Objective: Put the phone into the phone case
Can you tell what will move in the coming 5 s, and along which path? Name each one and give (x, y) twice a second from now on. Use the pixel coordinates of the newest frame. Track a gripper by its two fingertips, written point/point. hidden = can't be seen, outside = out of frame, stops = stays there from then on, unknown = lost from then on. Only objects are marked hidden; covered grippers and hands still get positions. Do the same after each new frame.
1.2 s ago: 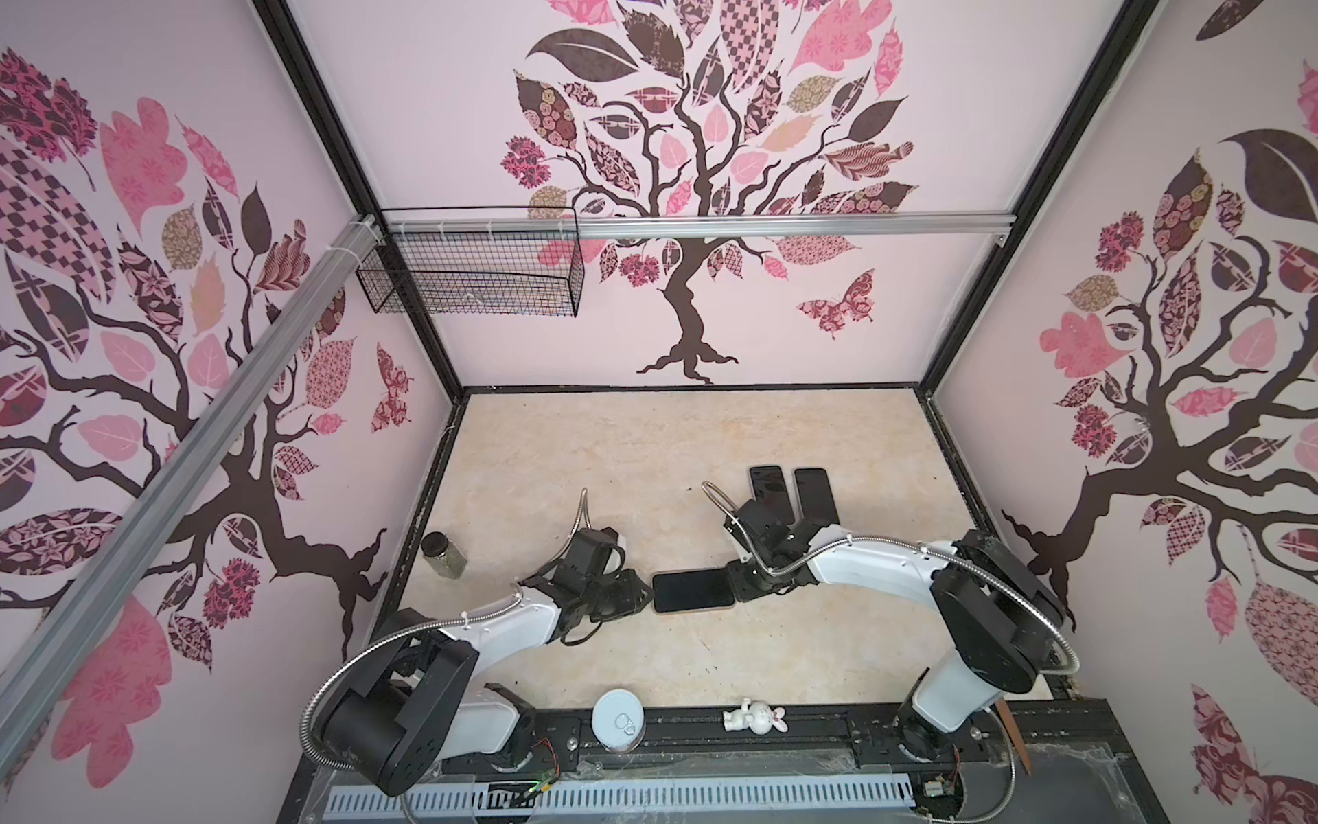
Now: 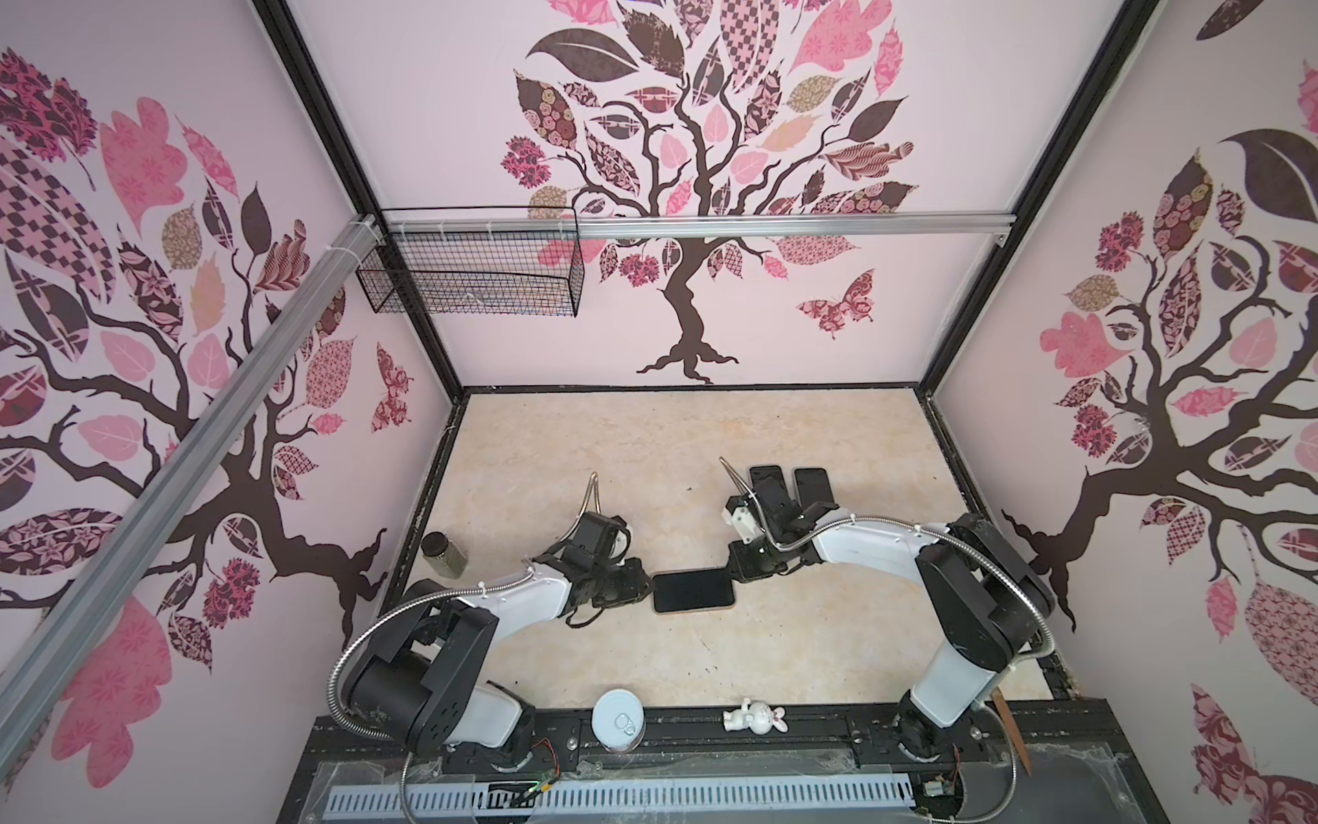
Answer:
left gripper: (651, 591)/(651, 581) (651, 591)/(651, 581) (653, 591)/(653, 581) (653, 591)/(653, 581) (653, 591)/(653, 580) (653, 589)/(653, 579) (629, 579)/(631, 564) (603, 582)/(599, 559) (586, 587)/(577, 561) stops
right gripper: (733, 577)/(729, 566) (731, 575)/(727, 566) (728, 575)/(723, 566) (726, 575)/(720, 566) (719, 575)/(713, 567) (703, 577)/(697, 568) (704, 595)/(696, 577) (710, 620)/(703, 585) (712, 633)/(712, 589) (706, 631)/(713, 589) (707, 601)/(722, 568)

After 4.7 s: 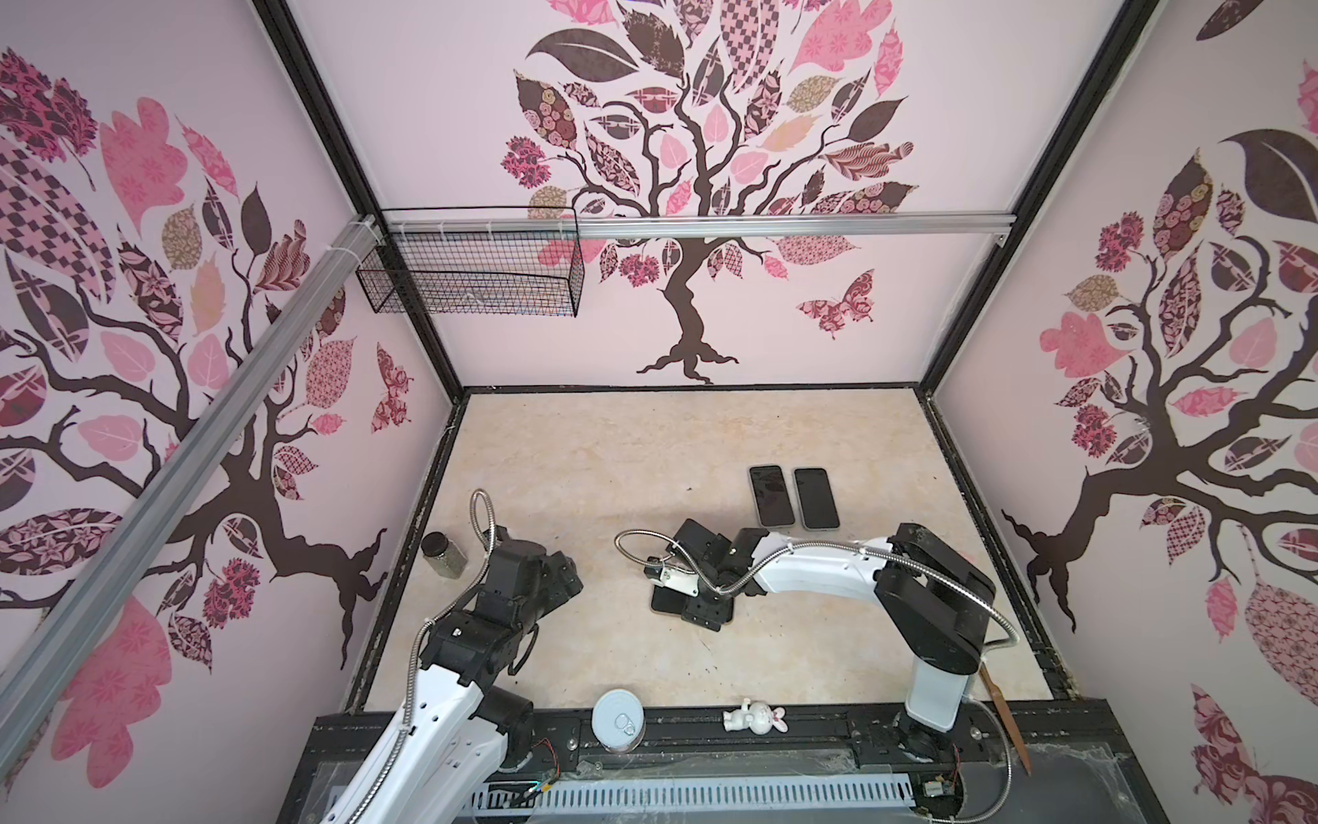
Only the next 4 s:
black phone in pink case: (692, 602) (711, 554) (721, 503) stops
left gripper: (579, 589)/(568, 562) (583, 587)/(573, 560) (587, 587)/(579, 558) (587, 589)/(580, 560) (581, 576)/(553, 557) (570, 553)/(507, 551) (556, 530)/(474, 539) (530, 506)/(467, 527) (552, 505)/(488, 515)
right gripper: (702, 628)/(713, 589) (711, 577)/(731, 550) (711, 517)/(741, 507) (715, 515)/(748, 507) (745, 513)/(769, 499) (792, 509)/(802, 487) (842, 517)/(841, 488) (841, 526)/(844, 497) (838, 527)/(842, 501)

